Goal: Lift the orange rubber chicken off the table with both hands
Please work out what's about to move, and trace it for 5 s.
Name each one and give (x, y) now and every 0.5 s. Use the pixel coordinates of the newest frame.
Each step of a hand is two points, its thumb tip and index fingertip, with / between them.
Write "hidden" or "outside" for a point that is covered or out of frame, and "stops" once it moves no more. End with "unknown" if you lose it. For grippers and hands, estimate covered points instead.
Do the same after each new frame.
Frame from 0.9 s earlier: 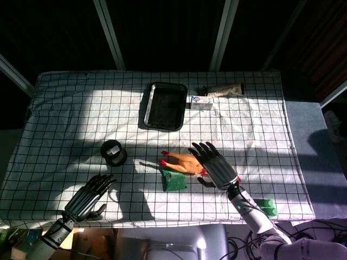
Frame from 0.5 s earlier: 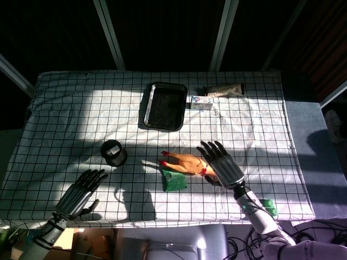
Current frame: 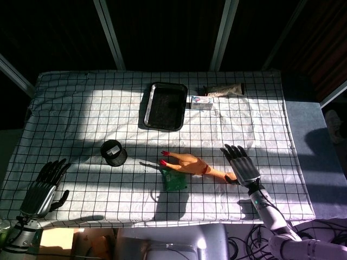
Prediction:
orange rubber chicken: (196, 167) (196, 167) (197, 168) (194, 167) (188, 165) (160, 166) (142, 174) (134, 177) (136, 172) stops
left robot hand: (68, 191)/(70, 164) (69, 190)/(72, 163) (69, 191)/(73, 164) (68, 190)/(71, 163) (75, 191)/(79, 164) (108, 189)/(117, 159) (126, 187)/(135, 159) (133, 182)/(140, 167) (132, 179)/(138, 160) (133, 179)/(138, 151) (133, 176)/(139, 162)
right robot hand: (226, 177)/(221, 148) (213, 181)/(209, 159) (214, 180)/(215, 170) (211, 179)/(212, 170) (209, 176)/(208, 167) (183, 175)/(181, 165) (164, 177)/(161, 168) (154, 178)/(152, 170) (157, 177)/(156, 169) (161, 176)/(160, 168) (160, 176)/(159, 168)

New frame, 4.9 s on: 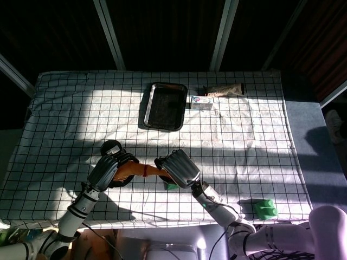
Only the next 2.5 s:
orange rubber chicken: (138, 171) (139, 172) (146, 163) (170, 127) (178, 110) (174, 114)
left robot hand: (133, 175)/(139, 162) (134, 176)/(138, 164) (127, 177)/(130, 147) (87, 174)/(81, 141) (62, 173)/(53, 140) (58, 172)/(49, 140)
right robot hand: (160, 175)/(159, 168) (161, 176)/(160, 168) (169, 171)/(168, 162) (188, 140)/(189, 130) (191, 124)/(193, 113) (186, 129)/(186, 104)

